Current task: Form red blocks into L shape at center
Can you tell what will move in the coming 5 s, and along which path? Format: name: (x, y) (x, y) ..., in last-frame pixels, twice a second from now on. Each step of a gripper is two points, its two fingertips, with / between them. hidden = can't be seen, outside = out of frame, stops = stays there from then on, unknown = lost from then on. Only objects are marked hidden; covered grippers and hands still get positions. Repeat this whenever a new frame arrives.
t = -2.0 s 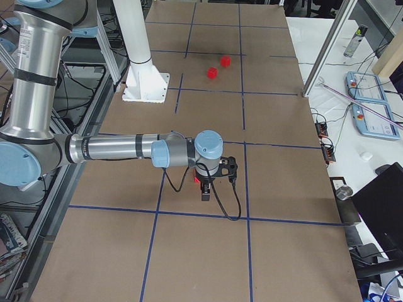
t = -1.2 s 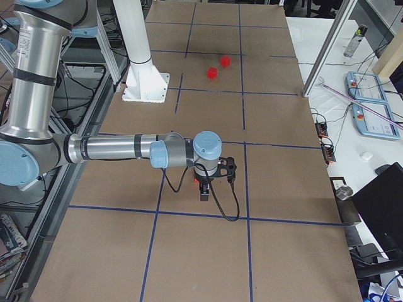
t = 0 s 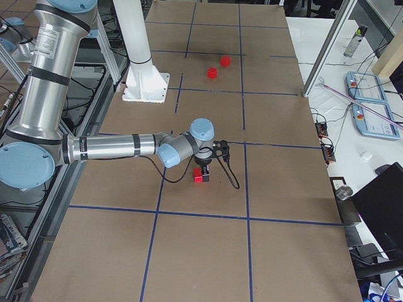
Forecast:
red block: (199, 176) (199, 176) (199, 176) (199, 174) (199, 170) (200, 166) (204, 131) (204, 109) (207, 97) (210, 86) (208, 87)
robot's right gripper: (202, 162)/(205, 180) (197, 159)/(200, 176) (195, 161)/(199, 177) (195, 165)/(198, 180) (196, 168)/(199, 182) (197, 161)/(199, 170) (201, 126)/(203, 134) (199, 95)/(200, 103) (204, 86)/(204, 92) stops

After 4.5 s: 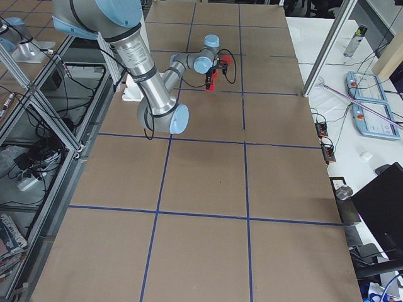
robot's left gripper: outside outside outside outside outside (224, 3)/(223, 6) (224, 21)/(222, 24) (220, 39)/(216, 42) (212, 55)/(207, 60) (209, 62)/(204, 68) (211, 64)/(206, 71)
robot's right gripper: (208, 82)/(207, 88) (206, 84)/(205, 90) (204, 85)/(204, 91) (205, 82)/(204, 91) (209, 78)/(208, 89) (213, 77)/(211, 89) (217, 89)/(215, 101) (217, 100)/(216, 113) stops

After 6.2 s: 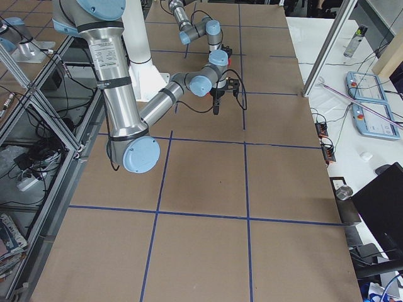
robot's left gripper: (218, 72)/(215, 76) (223, 79)/(222, 84) (220, 83)/(220, 89) (217, 83)/(218, 89) (216, 84)/(217, 89) (215, 85)/(215, 90) (213, 84)/(213, 90) (212, 84)/(212, 89) (210, 84)/(210, 90) (210, 82)/(210, 90) (213, 76)/(213, 84)

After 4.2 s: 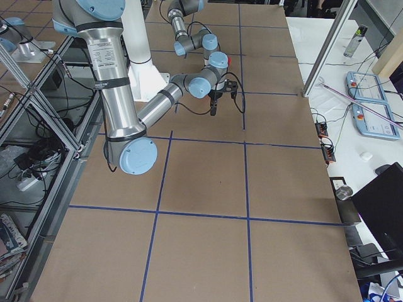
robot's left gripper: (210, 85)/(210, 90) (210, 81)/(210, 89) (217, 70)/(216, 78) (229, 55)/(225, 63) (230, 51)/(225, 58) (229, 52)/(224, 59) (228, 54)/(222, 61) (225, 57)/(220, 63) (224, 60)/(221, 64) (222, 59)/(222, 63) (207, 64)/(212, 67)

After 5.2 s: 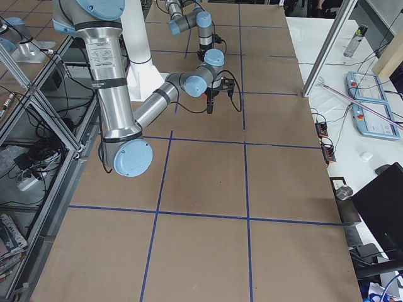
robot's left gripper: (202, 66)/(208, 69) (200, 70)/(208, 71) (202, 74)/(210, 74) (204, 76)/(212, 76) (205, 79)/(213, 79) (205, 80)/(213, 80) (206, 81)/(214, 81) (206, 81)/(214, 81) (203, 80)/(217, 80) (206, 75)/(219, 75) (204, 63)/(216, 66)

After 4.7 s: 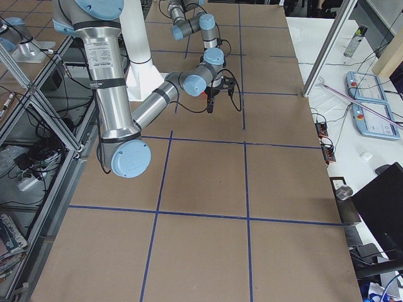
robot's left gripper: (206, 71)/(220, 72) (203, 59)/(213, 62) (208, 40)/(214, 45) (217, 22)/(218, 29) (223, 2)/(221, 9) outside outside outside outside stops
robot's right gripper: (211, 98)/(210, 112) (219, 104)/(216, 118) (223, 117)/(218, 133) (224, 143)/(221, 161) (215, 168)/(213, 189) (206, 177)/(206, 198) (206, 174)/(207, 195) (206, 175)/(207, 196) stops

